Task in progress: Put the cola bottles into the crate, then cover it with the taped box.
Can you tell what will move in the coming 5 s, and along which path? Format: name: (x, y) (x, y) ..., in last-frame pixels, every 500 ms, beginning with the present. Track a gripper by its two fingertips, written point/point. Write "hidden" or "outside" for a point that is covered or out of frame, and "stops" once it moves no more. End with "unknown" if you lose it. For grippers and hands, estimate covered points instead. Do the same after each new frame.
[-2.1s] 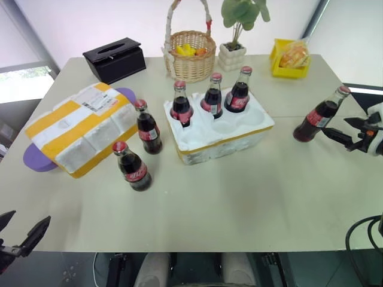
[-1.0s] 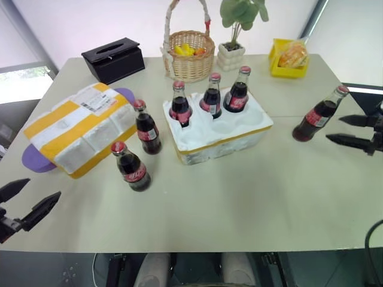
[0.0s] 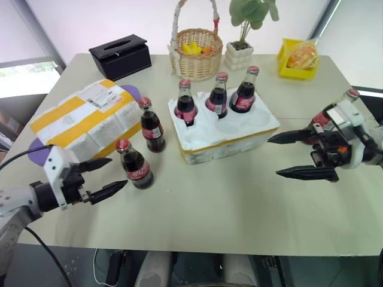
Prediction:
glass cola bottle: (133, 167) (133, 167) (133, 166) (140, 150) (168, 117) (178, 110) (191, 99) (206, 110) (205, 118) (202, 124) (200, 129)
left gripper: (113, 160)/(128, 181) (130, 155)/(146, 174) (139, 155)/(154, 172) (148, 146)/(160, 162) (179, 120)/(189, 134) (189, 113)/(198, 126) (200, 101)/(211, 114) (214, 110)/(224, 123) (211, 115)/(221, 130) (194, 110)/(208, 132) (169, 103)/(188, 129)
right gripper: (267, 141)/(276, 172) (269, 141)/(277, 172) (269, 140)/(277, 170) (266, 139)/(272, 168) (262, 140)/(266, 169) (261, 138)/(263, 166) (260, 135)/(260, 163) (258, 135)/(258, 162) (257, 133)/(257, 159) (258, 130)/(258, 157) (259, 128)/(258, 156)

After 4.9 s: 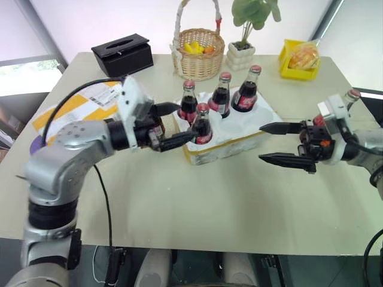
glass cola bottle: (151, 128) (151, 128) (151, 128) (151, 128) (151, 128) (154, 127) (146, 121) (156, 99) (210, 102) (277, 88) (258, 88)
left gripper: (181, 106)/(198, 133) (124, 87)/(147, 111) (97, 135)/(116, 155) (132, 124)/(148, 141) (148, 115)/(164, 132) (156, 121)/(170, 134) (152, 118)/(164, 130) (166, 102)/(178, 118) (218, 110)/(230, 131) (286, 96)/(299, 113) (263, 83)/(273, 99)

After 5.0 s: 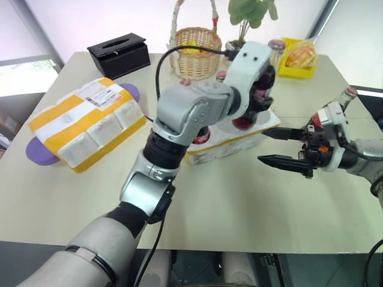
glass cola bottle: (200, 129) hidden hidden hidden (200, 129) (200, 129) (200, 129) (200, 129) (193, 127) (191, 127) (186, 127)
glass cola bottle: (258, 88) (258, 91) (249, 98) (242, 106) (236, 112) (234, 116) (229, 116) (229, 116) (225, 115) (223, 115) (217, 114)
glass cola bottle: (326, 118) (326, 118) (326, 118) (326, 118) (326, 118) (326, 118) (321, 117) (321, 117) (316, 115) (314, 114) (308, 112)
white foam box with yellow tape: (87, 124) (87, 124) (87, 124) (87, 124) (87, 124) (87, 124) (87, 124) (87, 124) (83, 127) (81, 128) (74, 130)
left gripper: (263, 83)/(273, 99) (262, 83)/(272, 99) (249, 86)/(264, 101) (240, 89)/(259, 104) (231, 81)/(261, 95) (244, 38)/(279, 53) (230, 0)/(249, 3) (147, 77)/(152, 94) (145, 91)/(152, 115) (148, 94)/(157, 120) (150, 98)/(159, 123)
right gripper: (262, 132)/(257, 157) (278, 126)/(273, 151) (278, 126)/(274, 151) (278, 126)/(273, 151) (276, 126)/(272, 151) (276, 123)/(271, 147) (285, 114)/(279, 138) (321, 120)/(307, 139) (341, 118)/(321, 127) (329, 115)/(309, 119) (315, 110)/(297, 114)

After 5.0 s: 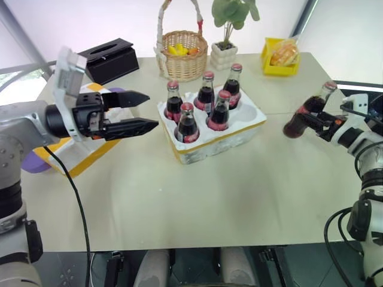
glass cola bottle: (308, 112) (304, 101) (285, 64) (253, 82) (250, 93) (247, 103) (245, 106) stops
left gripper: (150, 98)/(159, 123) (154, 102)/(161, 128) (157, 107)/(164, 134) (155, 106)/(163, 134) (152, 104)/(161, 132) (150, 107)/(160, 134) (120, 97)/(138, 123) (56, 123)/(80, 147) (12, 155)/(28, 172) (17, 153)/(27, 168) (30, 147)/(35, 159)
right gripper: (315, 110)/(297, 114) (310, 98)/(294, 104) (288, 61)/(275, 73) (256, 78)/(244, 92) (253, 86)/(242, 102) (250, 91)/(238, 109) (272, 75)/(262, 99) (288, 70)/(285, 99) (278, 85)/(280, 116) (276, 87)/(279, 119) (280, 82)/(283, 116)

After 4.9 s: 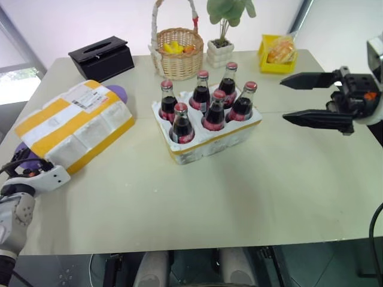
glass cola bottle: (217, 114) (217, 114) (217, 114) (217, 114) (225, 114) (223, 114) (223, 114) (220, 114) stops
glass cola bottle: (245, 106) (245, 106) (245, 106) (245, 106) (254, 107) (251, 106) (250, 106) (247, 106) stops
white foam box with yellow tape: (74, 127) (72, 121) (69, 53) (155, 49) (201, 53) (193, 49) (200, 35) (197, 18) (226, 38) (235, 54) (220, 63)
left gripper: (29, 147)/(35, 160) (31, 145)/(35, 154) (8, 72)/(12, 83) (85, 49)/(88, 61) (133, 44)/(136, 56) (127, 36)/(129, 49) (131, 19)/(133, 31) (126, 3)/(128, 15) (154, 28)/(156, 40) (161, 49)/(163, 61) (151, 55)/(152, 66)
right gripper: (279, 83)/(282, 116) (280, 81)/(283, 115) (285, 95)/(284, 124) (284, 98)/(281, 126) (282, 99)/(279, 125) (281, 99)/(276, 123) (278, 98)/(274, 121) (279, 97)/(275, 120) (280, 97)/(276, 120) stops

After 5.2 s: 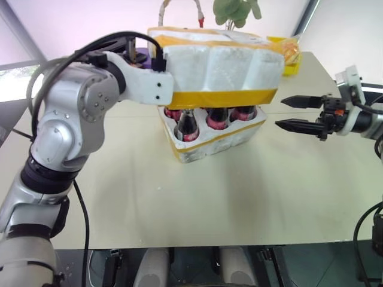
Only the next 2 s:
white foam box with yellow tape: (214, 68) (215, 83) (213, 87) (210, 93) (208, 96)
left gripper: (147, 56)/(149, 67) (154, 69)/(155, 85) (136, 84)/(142, 120) (119, 112)/(126, 142) (108, 128)/(117, 155)
right gripper: (280, 101)/(275, 123) (277, 100)/(272, 121) (284, 102)/(279, 123) (293, 106)/(287, 126) (298, 108)/(291, 127)

